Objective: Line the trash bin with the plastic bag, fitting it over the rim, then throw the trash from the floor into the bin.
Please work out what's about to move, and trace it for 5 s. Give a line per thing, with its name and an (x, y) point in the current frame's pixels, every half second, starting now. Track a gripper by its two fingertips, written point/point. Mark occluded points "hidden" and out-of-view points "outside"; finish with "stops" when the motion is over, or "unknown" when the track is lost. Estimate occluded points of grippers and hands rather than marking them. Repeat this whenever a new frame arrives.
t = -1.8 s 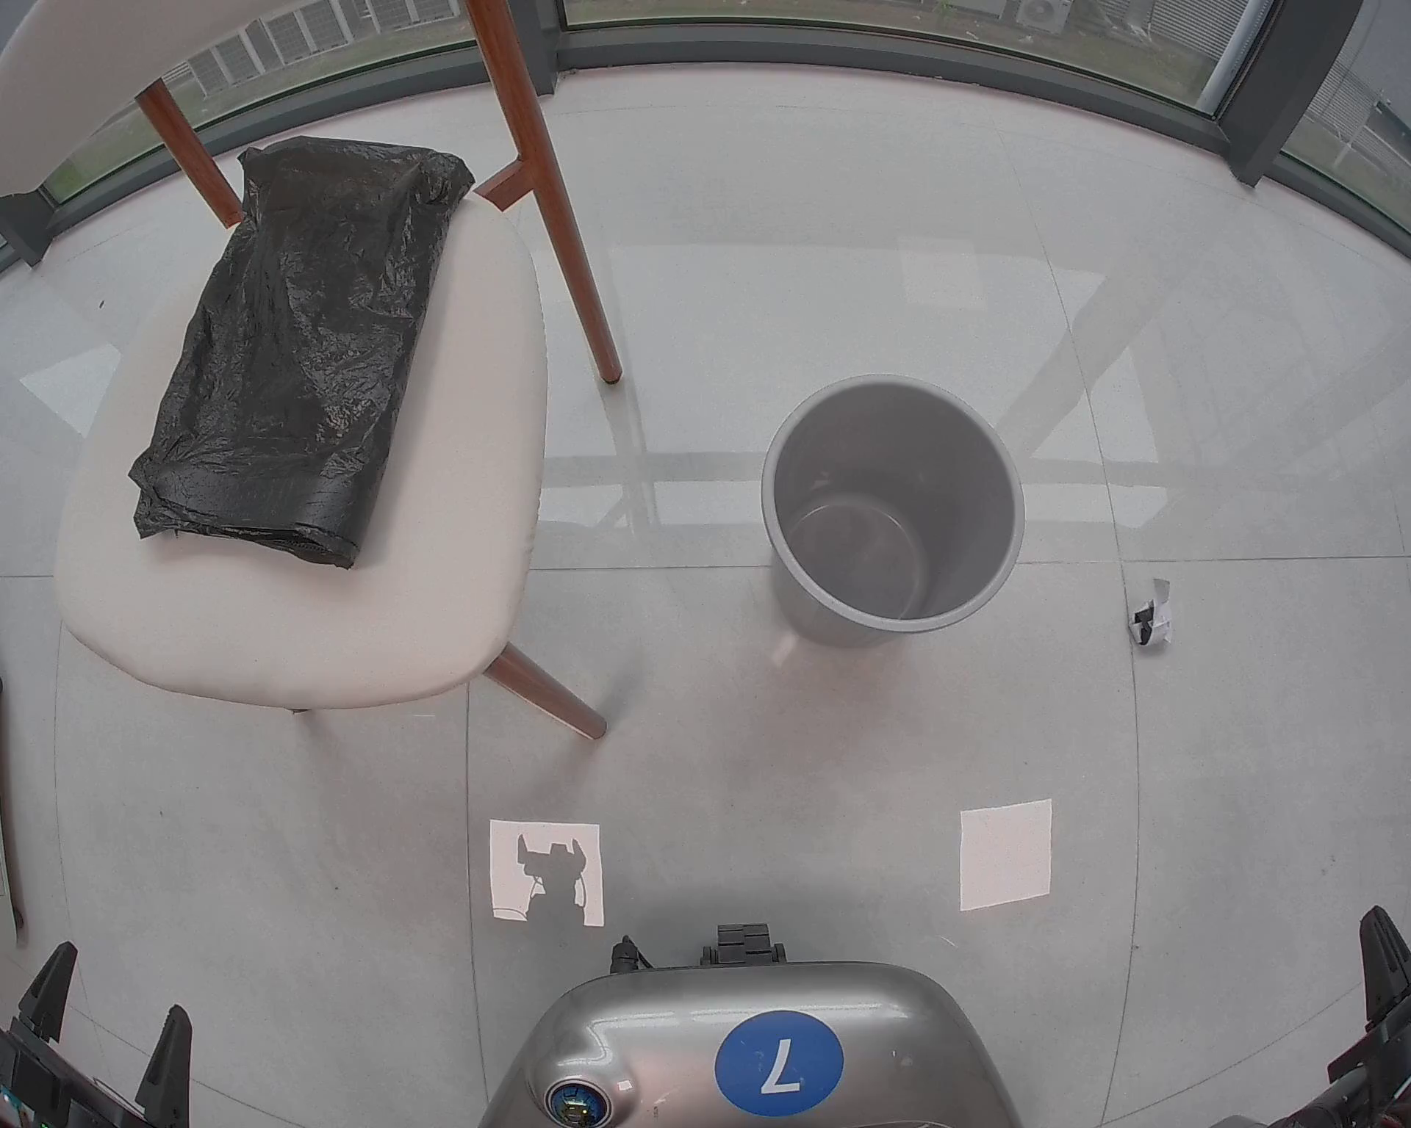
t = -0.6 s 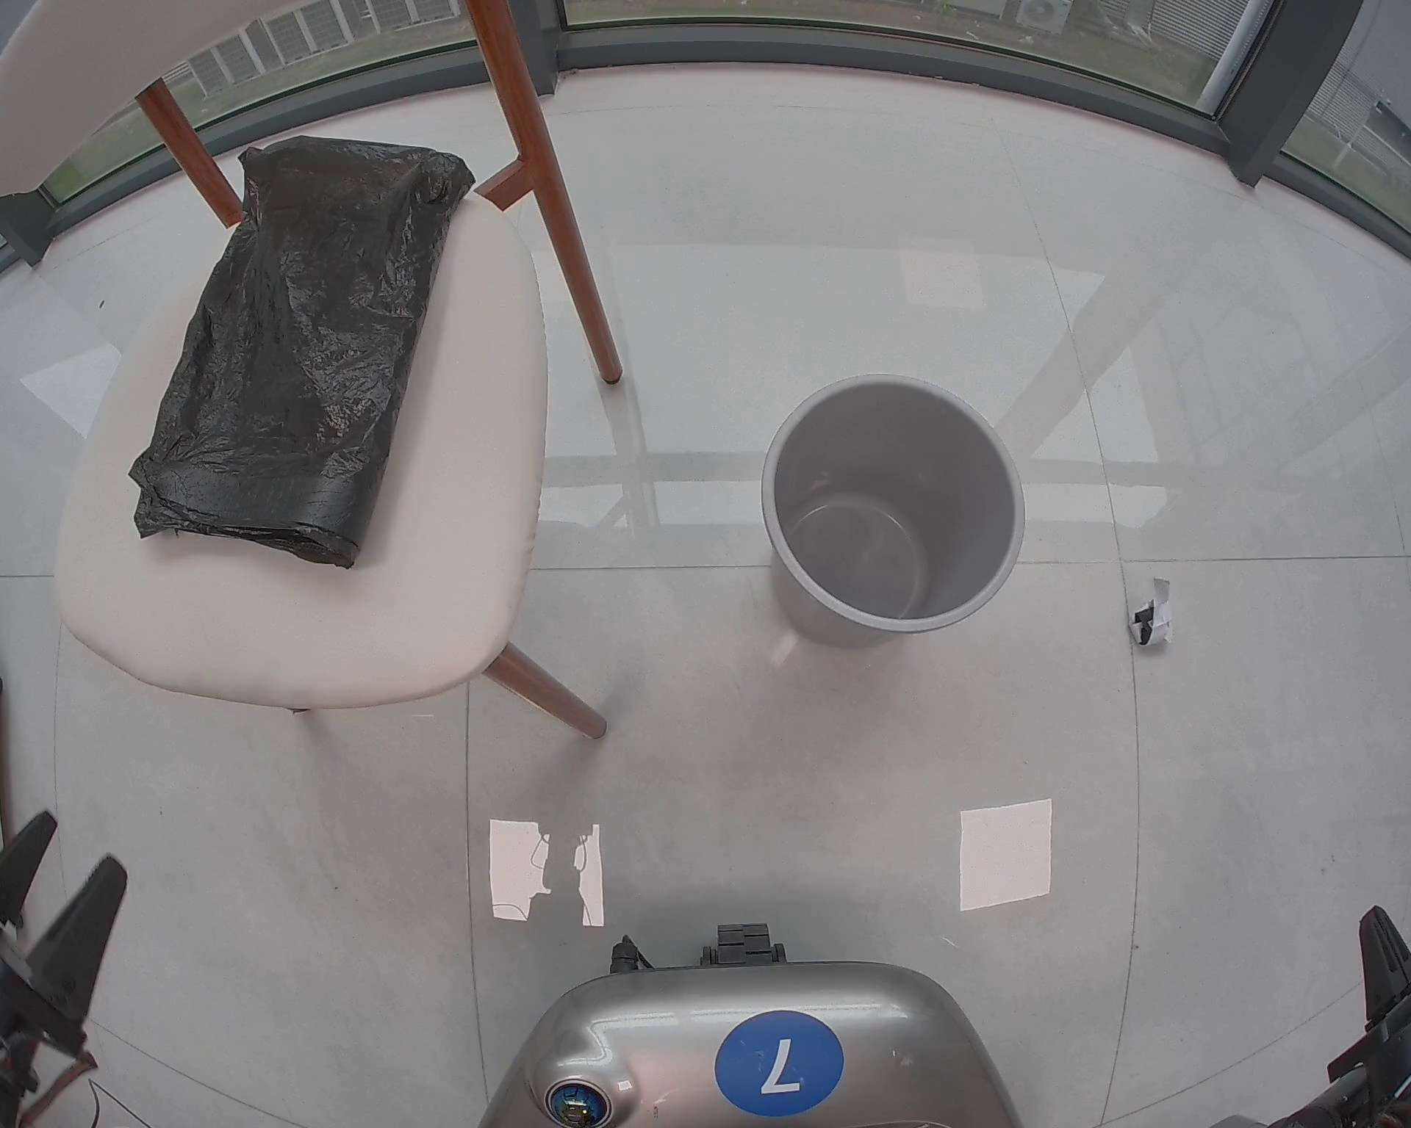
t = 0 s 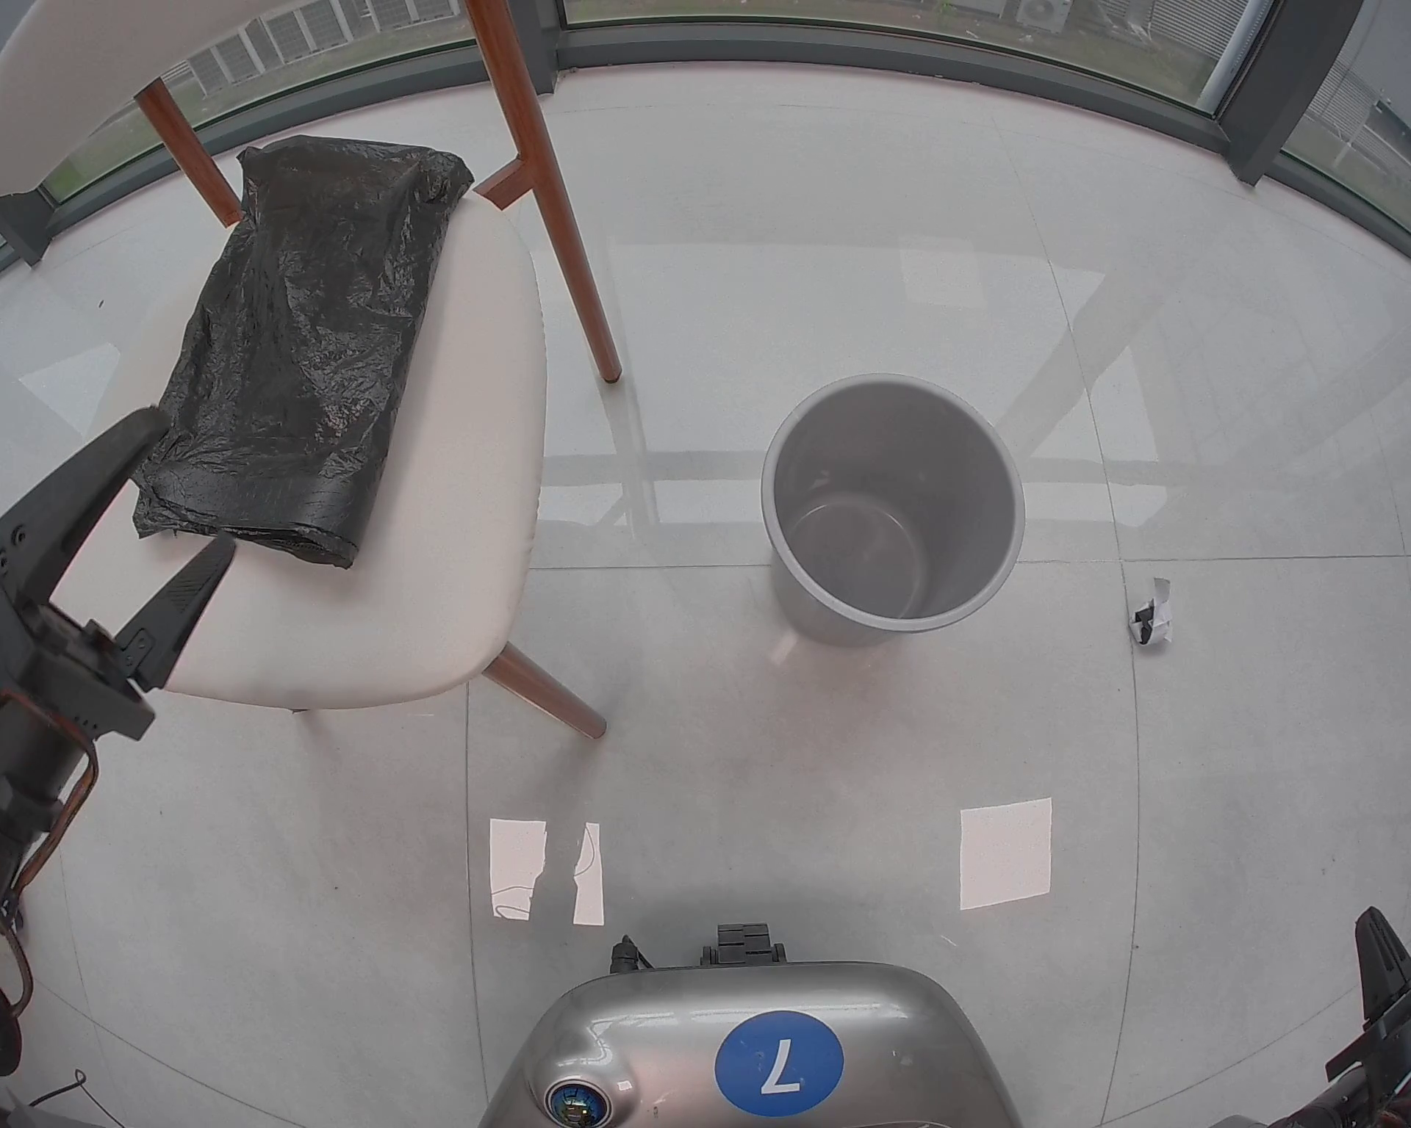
black plastic bag: (304, 348) (304, 348) (304, 348) (310, 342) (330, 329) (362, 319) (443, 288) (556, 243) (717, 219) (849, 248) (906, 293)
robot's left gripper: (226, 541)/(161, 422) (325, 541)/(282, 418) (309, 526)/(289, 414) (337, 460)/(326, 348) (347, 392)/(346, 387) (335, 368)/(334, 363) (375, 214)/(373, 207) (540, 147)/(539, 139) (702, 112)/(703, 103) (867, 150)/(869, 141) (942, 225)/(945, 218)
robot's right gripper: (1366, 915)/(1370, 913) (1364, 915)/(1368, 913) (1363, 916)/(1367, 914) (1364, 915)/(1367, 913) (1364, 915)/(1368, 913) (1369, 915)/(1372, 912) (1377, 907)/(1381, 904) outside (1318, 662)/(1320, 659) (1187, 673)/(1190, 668) (1063, 619)/(1068, 614)

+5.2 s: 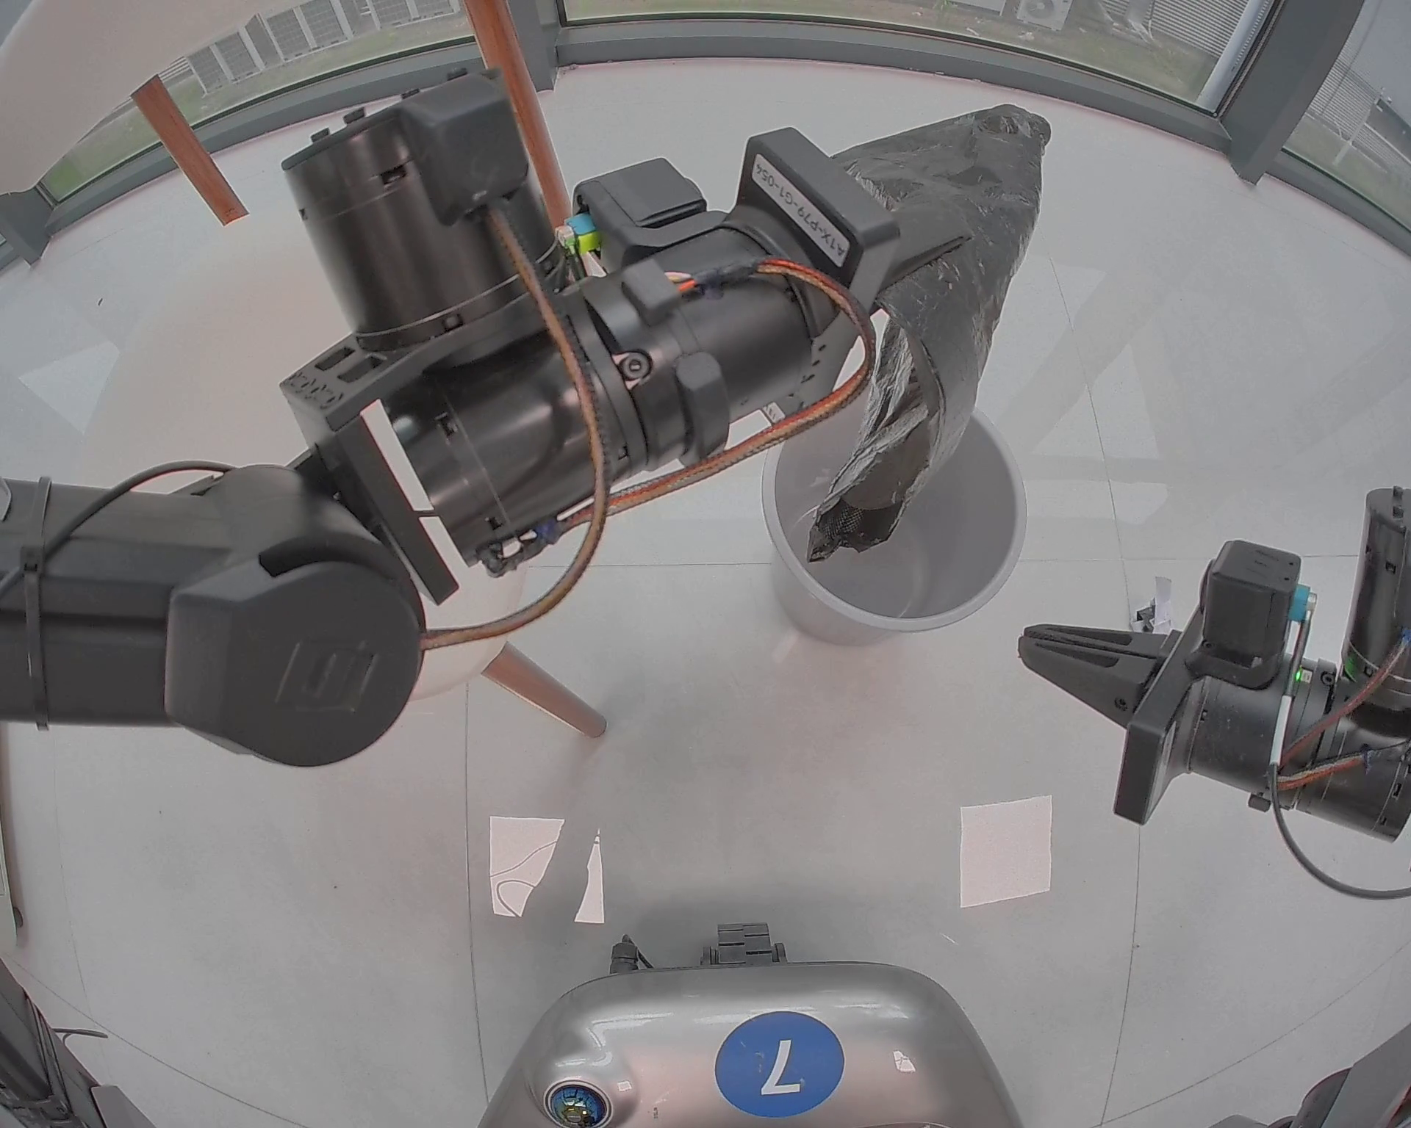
black plastic bag: (919, 308) (939, 302) (950, 341) (957, 325) (963, 308) (926, 326) (930, 359) (882, 397) (878, 413) (878, 426) (884, 441)
robot's left gripper: (955, 233)/(959, 226) (979, 234)/(982, 227) (993, 266)/(996, 260) (995, 279)/(999, 273) (985, 281)/(989, 275) (980, 282)/(983, 276) (968, 300)/(972, 295) (938, 349)/(942, 343) (949, 347)/(955, 341) (951, 376)/(957, 371) (964, 368)/(970, 363)
robot's right gripper: (1029, 640)/(1034, 635) (952, 634)/(958, 629) (887, 551)/(894, 547) (909, 479)/(916, 476) (924, 500)/(931, 497) (934, 500)/(940, 497) (974, 591)/(981, 587) (947, 656)/(1084, 577) (915, 674)/(1068, 600) (903, 578)/(1062, 534) (837, 623)/(1004, 566)

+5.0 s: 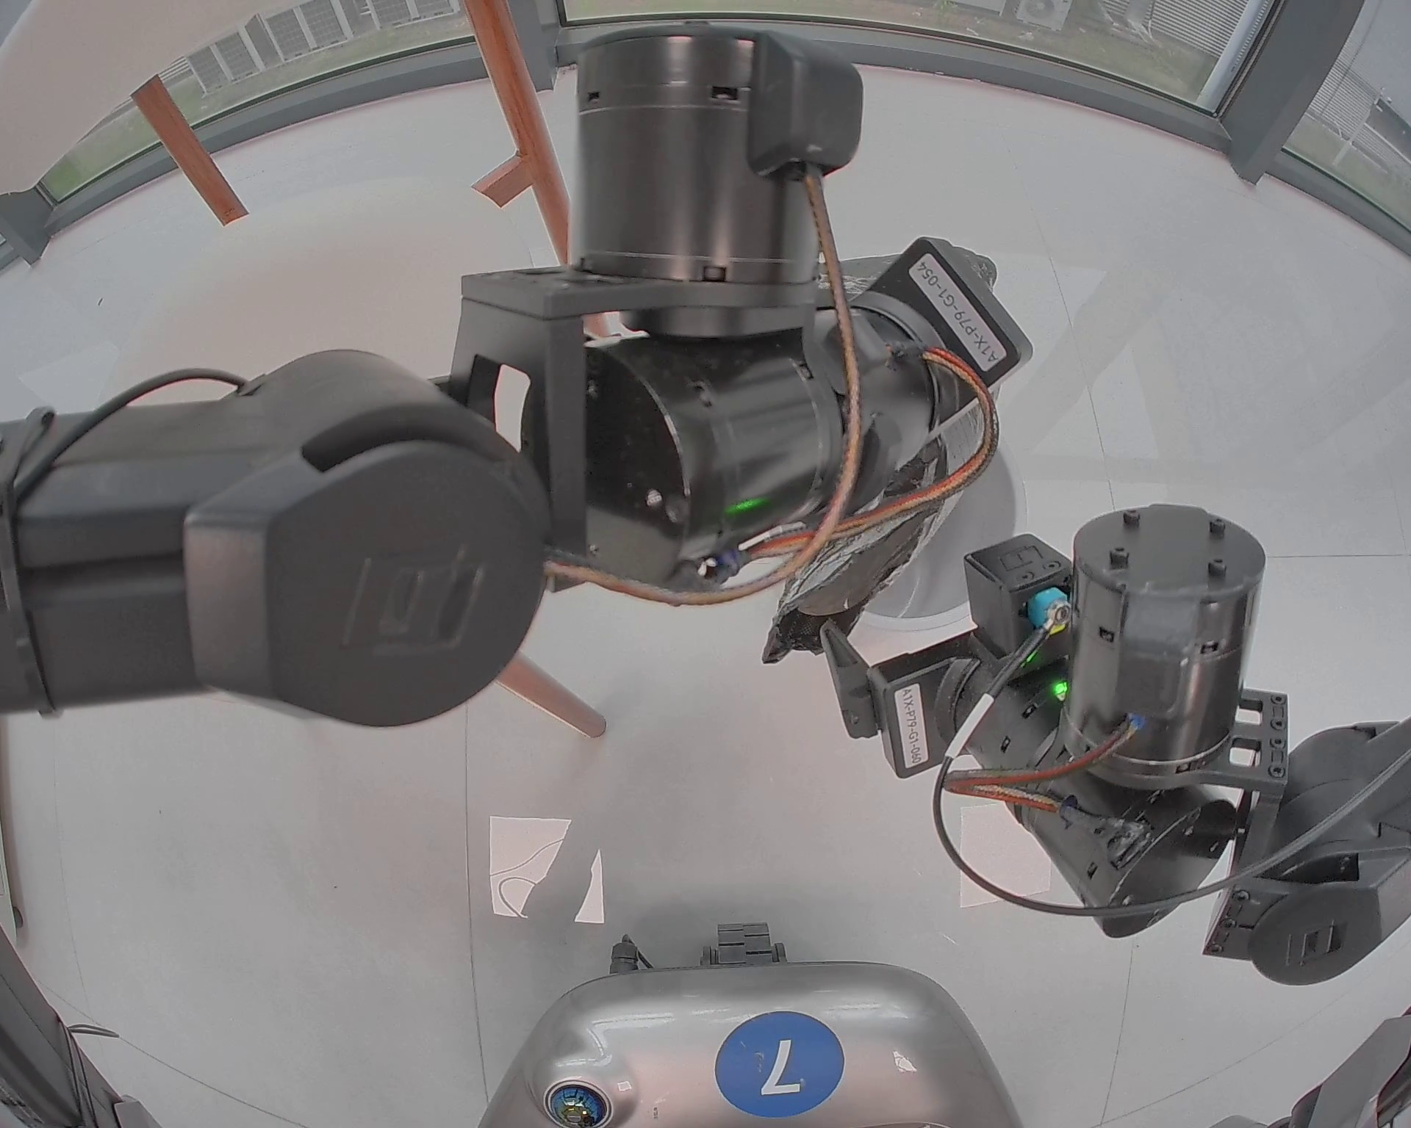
black plastic bag: (884, 441) (901, 453) (900, 443) (903, 456) (913, 460) (926, 461) (947, 474) (956, 496) (959, 489) (957, 490) (948, 495)
robot's left gripper: (964, 368)/(970, 363) (962, 374)/(968, 369) (962, 376)/(968, 371) (967, 379)/(973, 374) (968, 380)/(974, 375) (968, 381)/(974, 376) (971, 432)/(977, 427) (984, 441)/(991, 436) stops
robot's right gripper: (837, 623)/(1004, 566) (852, 620)/(1014, 567) (894, 574)/(1050, 533) (900, 546)/(1055, 509) (912, 531)/(1065, 495) (941, 525)/(1040, 502) (977, 515)/(984, 514) (993, 537)/(1001, 536) (1004, 539)/(1011, 538) (1000, 543)/(1007, 542) (1000, 551)/(1007, 550)

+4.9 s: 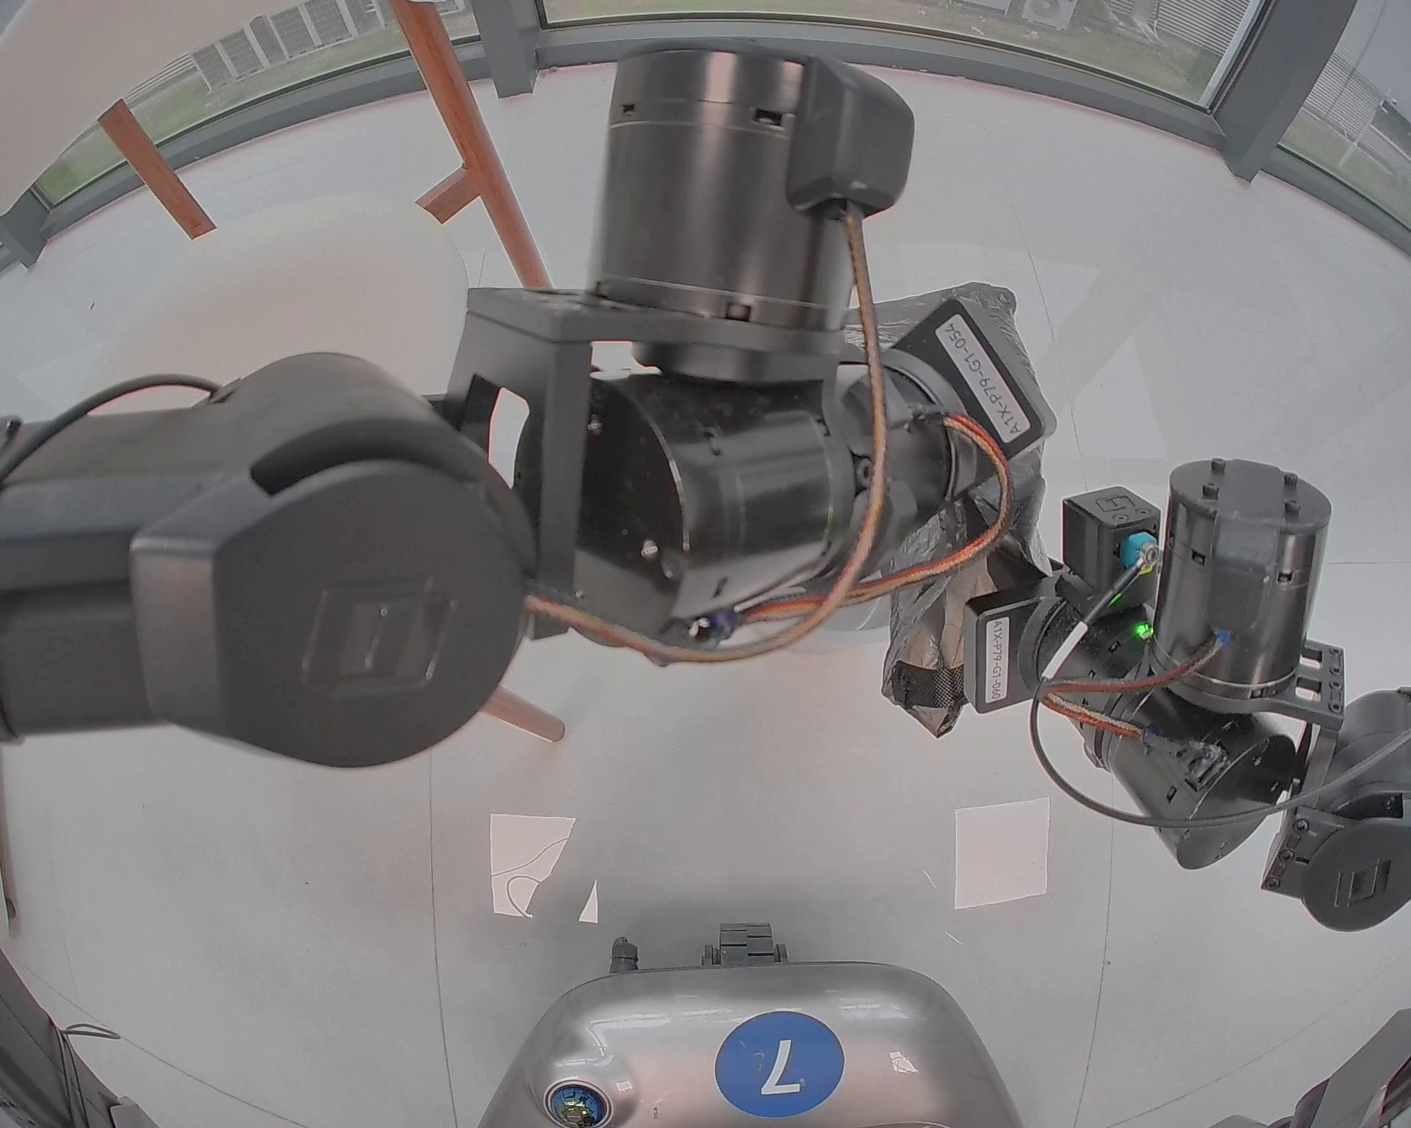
black plastic bag: (950, 491) (941, 511) (948, 522) (945, 532) (920, 555) (891, 637) (862, 675) (836, 734) (840, 749) (830, 752) (812, 744)
robot's left gripper: (980, 438)/(987, 433) (998, 459)/(1005, 454) (1038, 485)/(1045, 480) (1036, 486)/(1043, 482) (985, 501)/(993, 496) (951, 667)/(959, 663) (1019, 838)/(1029, 836) (935, 795)/(943, 793) (884, 718)/(891, 716) (844, 723)/(852, 721) (788, 682)/(795, 680)
robot's right gripper: (1000, 551)/(1007, 549) (1000, 561)/(1007, 559) (1001, 569)/(1008, 568) (1004, 571)/(1010, 570) (968, 607)/(975, 605) (962, 708)/(969, 705) (945, 772)/(952, 768) (944, 772)/(951, 768) (950, 763)/(956, 759) (901, 768)/(907, 764) (837, 728)/(844, 725)

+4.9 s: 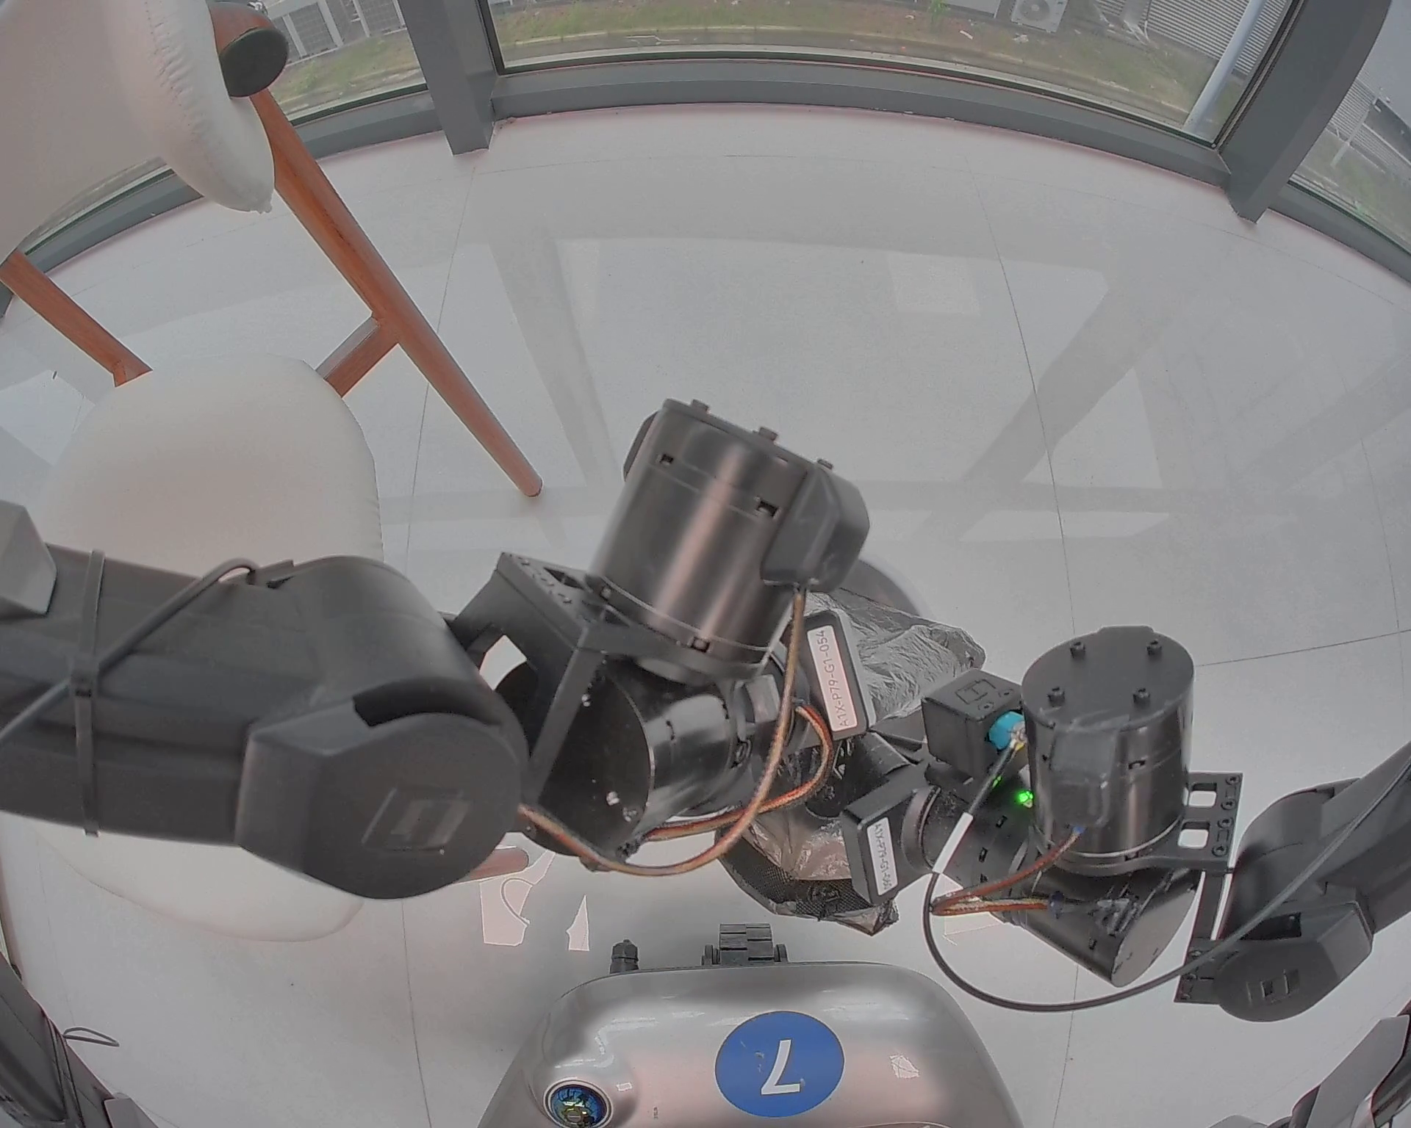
black plastic bag: (816, 745) (797, 739) (797, 720) (816, 704) (823, 683) (835, 664) (837, 658) stops
robot's left gripper: (795, 689)/(803, 687) (754, 675)/(761, 673) (750, 666)/(757, 664) (797, 628)/(803, 626) (833, 581)/(839, 579) (845, 591)/(851, 589) (836, 553)/(841, 551) (832, 568)/(838, 566) (812, 550)/(817, 547) (757, 580)/(880, 515) (705, 551)/(839, 467)
robot's right gripper: (849, 743)/(856, 739) (807, 741)/(813, 738) (815, 725)/(821, 722) (880, 684)/(886, 683) (911, 668)/(917, 666) (937, 623)/(941, 623) (930, 620)/(935, 620) (932, 625)/(937, 624) (937, 624)/(943, 623) stops

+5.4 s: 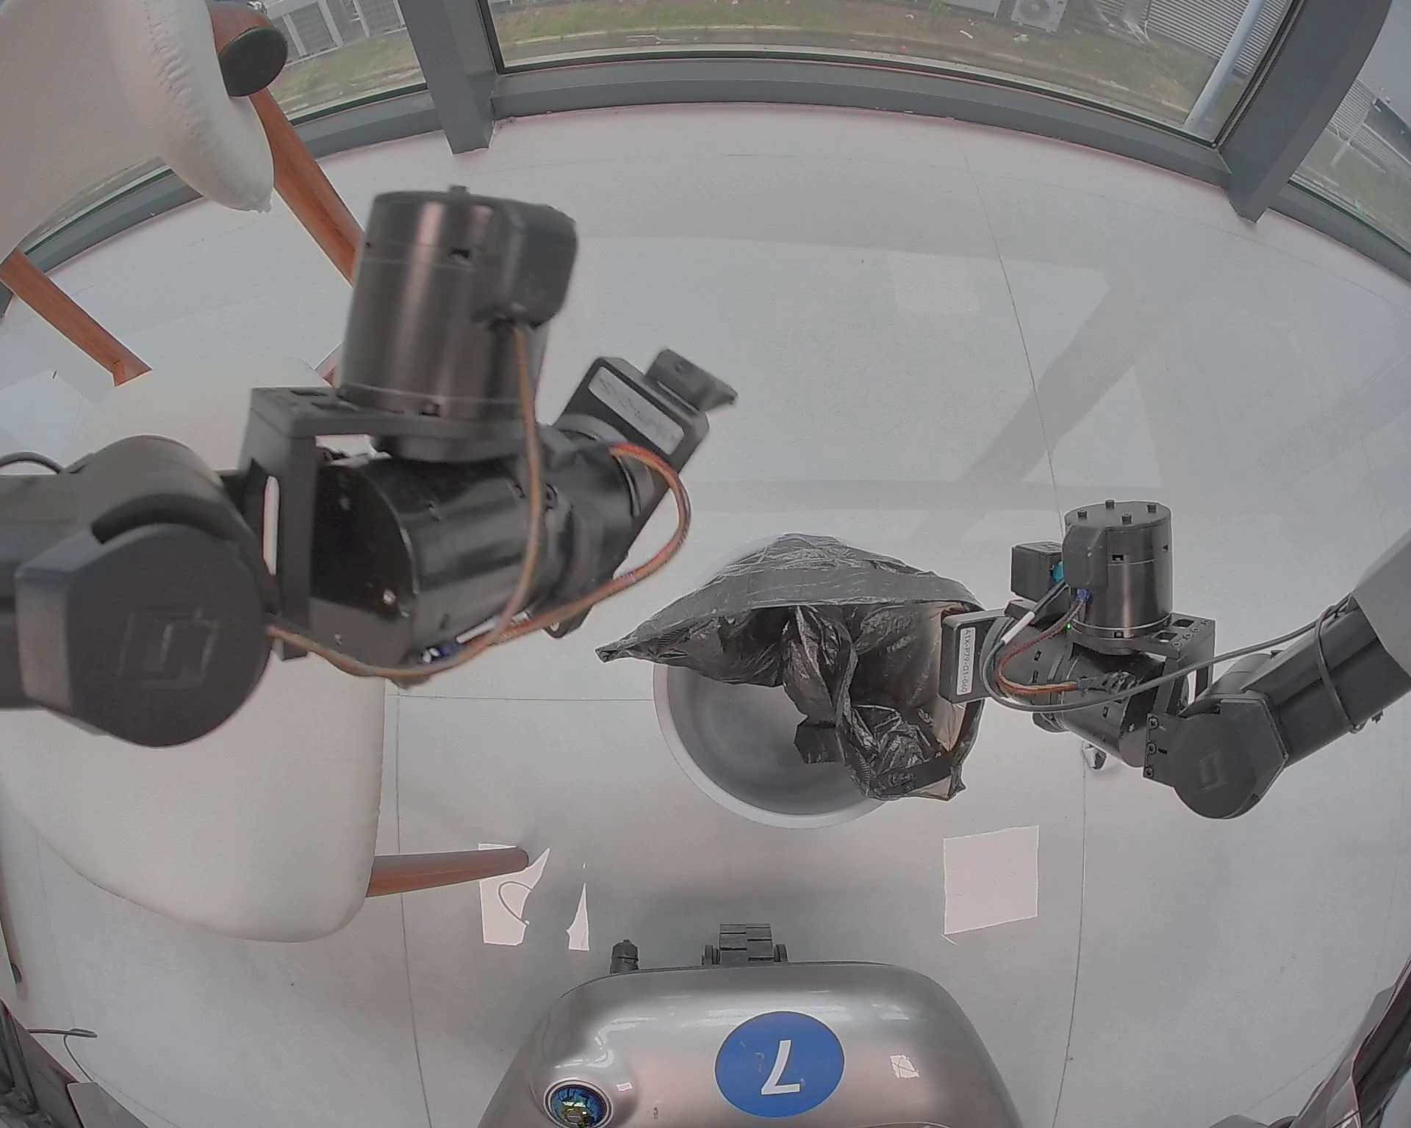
black plastic bag: (836, 646) (840, 646) (848, 640) (858, 630) (866, 623) (872, 623) (872, 626) (862, 623) (853, 624) (847, 634) (839, 647)
robot's left gripper: (625, 555)/(726, 406) (604, 363)/(606, 169) (697, 485)/(841, 374) (801, 735)/(973, 703) (815, 782)/(971, 729) (798, 724)/(938, 668) (781, 694)/(907, 637) (749, 657)/(868, 596) (788, 596)/(793, 593) (768, 669)/(773, 667) (743, 717)/(749, 715)
robot's right gripper: (946, 613)/(951, 613) (946, 611)/(951, 610) (947, 591)/(952, 591) (956, 577)/(961, 577) (953, 569)/(958, 569) (951, 554)/(956, 554) (950, 558)/(955, 558) (949, 560)/(954, 560) (949, 559)/(954, 559) (962, 573)/(966, 573) (950, 578)/(955, 578)

